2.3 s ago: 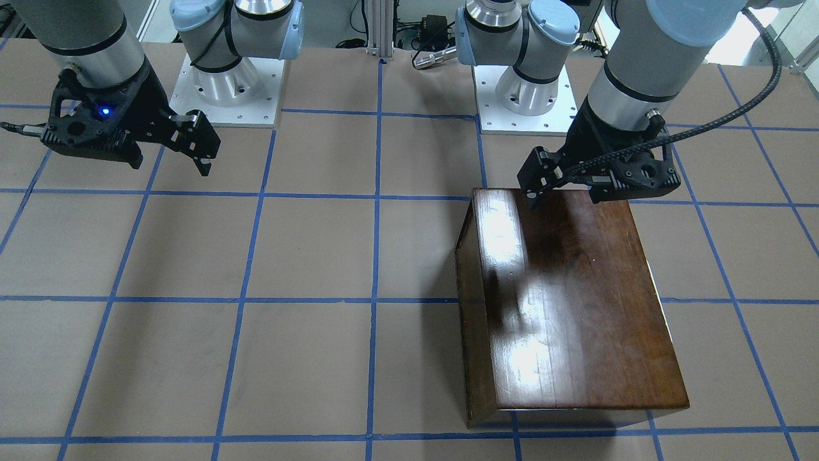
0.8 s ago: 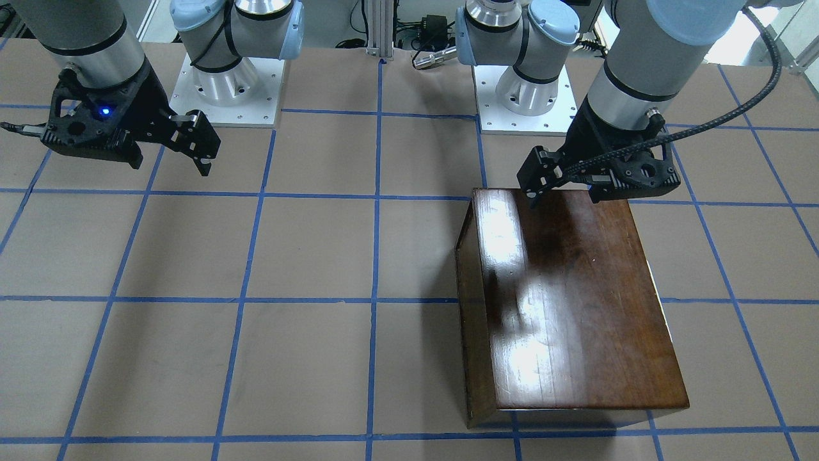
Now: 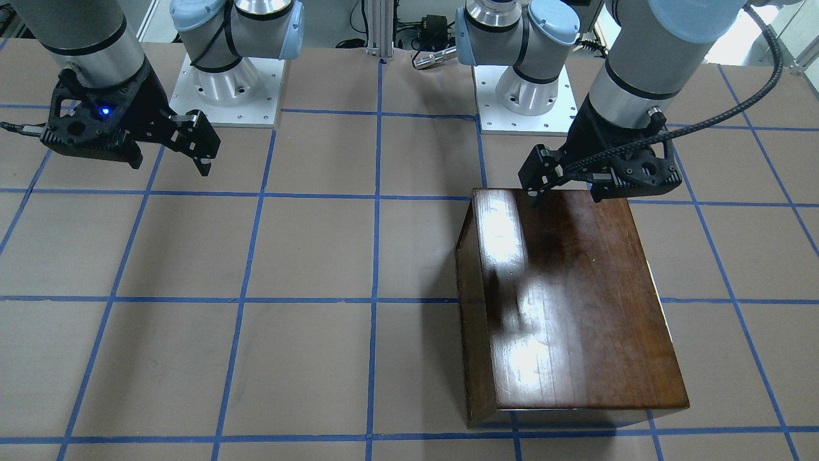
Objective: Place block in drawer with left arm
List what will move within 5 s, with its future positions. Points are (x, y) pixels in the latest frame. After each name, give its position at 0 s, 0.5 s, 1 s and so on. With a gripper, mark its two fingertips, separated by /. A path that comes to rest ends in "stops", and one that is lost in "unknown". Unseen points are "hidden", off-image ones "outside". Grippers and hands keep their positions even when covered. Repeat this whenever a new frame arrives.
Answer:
robot's left gripper: (591, 199)/(533, 203) (620, 198)/(562, 202) (681, 195)/(627, 206) (739, 207)/(691, 216) (762, 230)/(714, 230) (749, 265)/(704, 260) (730, 293)/(689, 285) (711, 313)/(675, 305) (697, 319)/(664, 311) (687, 321)/(656, 313) (682, 322)/(652, 315)

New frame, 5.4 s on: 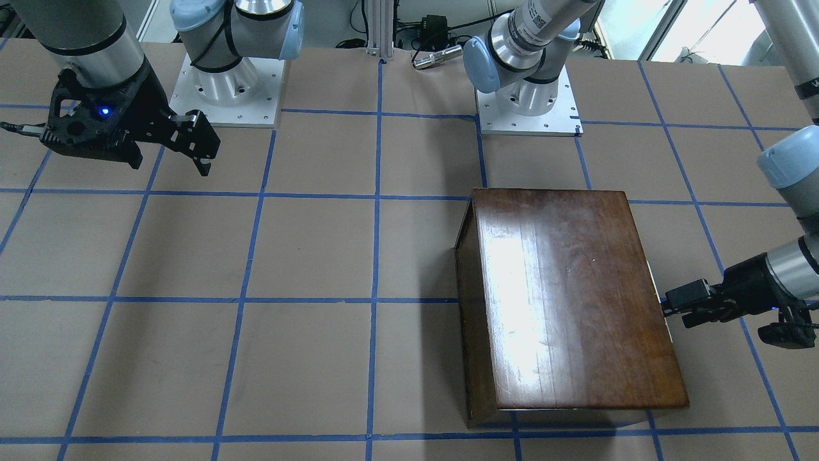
wooden drawer with metal handle: hidden hidden (591, 302) (594, 302) (598, 302) (602, 302) (606, 302) (610, 302) (614, 302) (618, 303) (621, 303)
robot's left gripper: (681, 323)/(651, 315) (685, 324)/(653, 316) (692, 323)/(659, 316) (697, 323)/(663, 316) (707, 325)/(671, 318) (712, 325)/(675, 318) (718, 326)/(680, 319) (721, 326)/(683, 319) (726, 325)/(687, 318) (733, 327)/(693, 320) (737, 328)/(696, 320)

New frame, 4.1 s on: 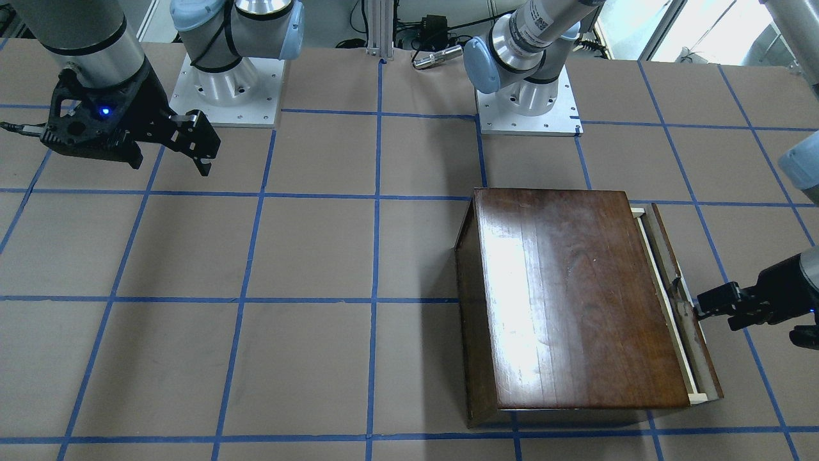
wooden drawer with metal handle: (616, 302) (619, 303) (622, 303) (626, 303) (629, 303) (632, 303) (639, 303) (645, 303) (651, 303) stops
robot's left gripper: (728, 325)/(689, 319) (735, 327)/(695, 320) (737, 328)/(696, 320) (740, 331)/(698, 322) (745, 332)/(703, 323) (750, 333)/(707, 323) (756, 332)/(713, 323) (765, 333)/(722, 324) (771, 332)/(727, 323) (775, 331)/(731, 322) (811, 330)/(763, 322)

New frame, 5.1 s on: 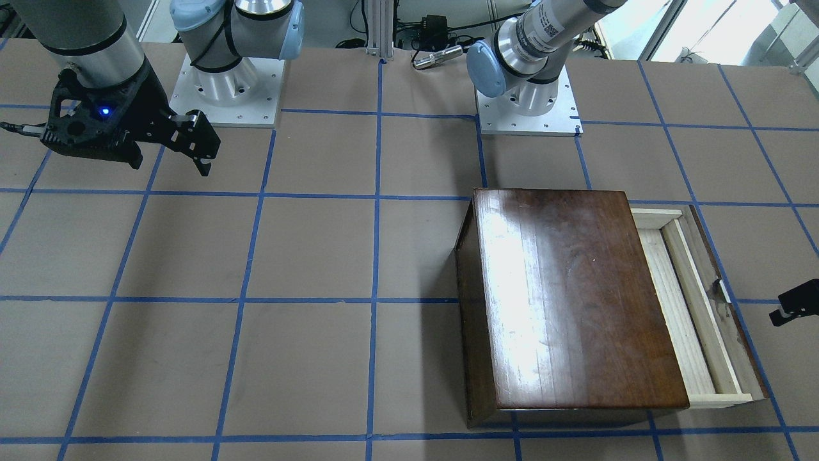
robot's left gripper: outside/(775, 321) outside/(813, 326) outside outside outside outside outside outside outside outside outside

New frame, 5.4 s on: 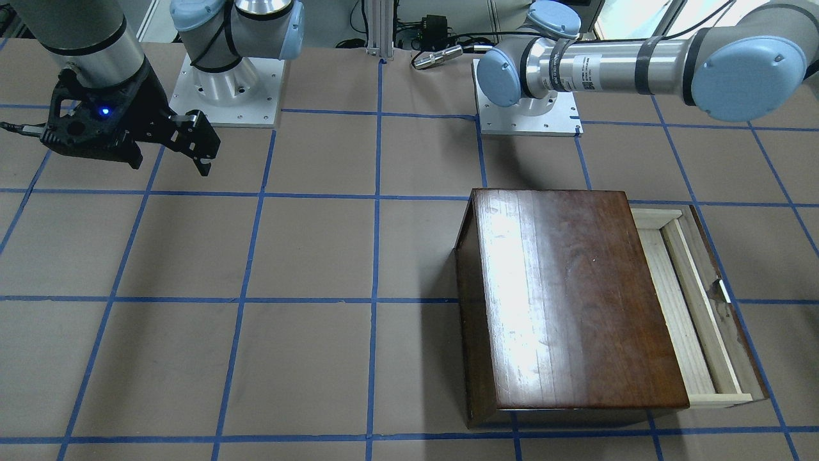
yellow block: hidden hidden hidden (788, 293) (763, 295) (726, 297) (708, 299) (696, 302) (689, 304) (684, 305) (680, 306)
robot's left gripper: outside outside outside outside/(797, 297) (753, 300)/(722, 297) (731, 304)/(699, 299) (714, 301)/(683, 296) (702, 303)/(673, 299) (694, 310)/(665, 306) (691, 311)/(662, 307) (707, 296)/(658, 289)

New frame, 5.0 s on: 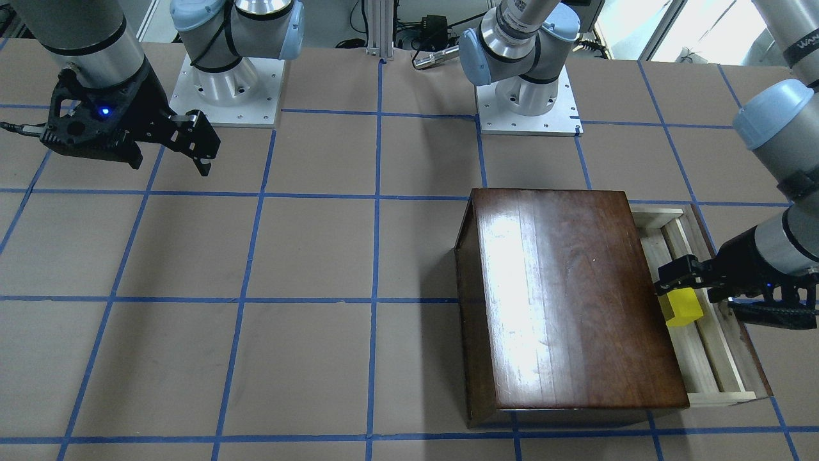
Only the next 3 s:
robot's left gripper: (707, 297)/(658, 290) (733, 271)/(679, 265) (711, 245)/(651, 248) (616, 223)/(555, 228) (589, 200)/(531, 204) (590, 191)/(532, 194) (589, 191)/(532, 194)

